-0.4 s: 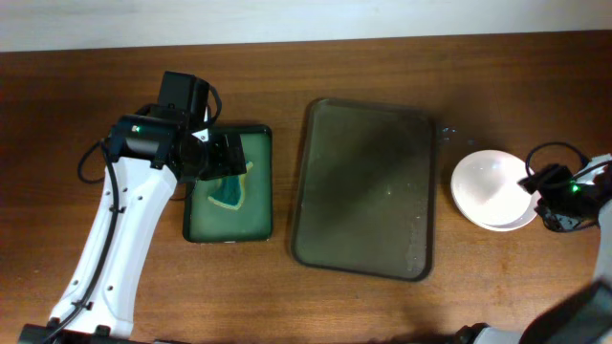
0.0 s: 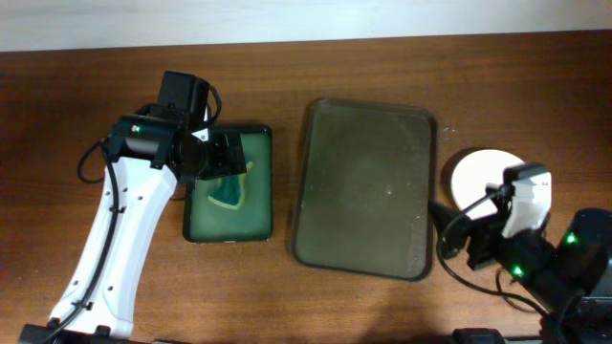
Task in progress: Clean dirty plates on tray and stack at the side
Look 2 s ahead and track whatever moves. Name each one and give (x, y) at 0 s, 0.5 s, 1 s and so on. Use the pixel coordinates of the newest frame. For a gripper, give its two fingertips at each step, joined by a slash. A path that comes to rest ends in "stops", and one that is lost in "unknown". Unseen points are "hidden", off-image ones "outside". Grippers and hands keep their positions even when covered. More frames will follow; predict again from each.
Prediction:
robot's left gripper: (187, 172)/(238, 161) (187, 172)/(238, 161) (167, 159)/(222, 147) (152, 225)/(196, 212) (152, 225)/(196, 212)
robot's right gripper: (427, 207)/(478, 192) (398, 226)/(443, 203) stops

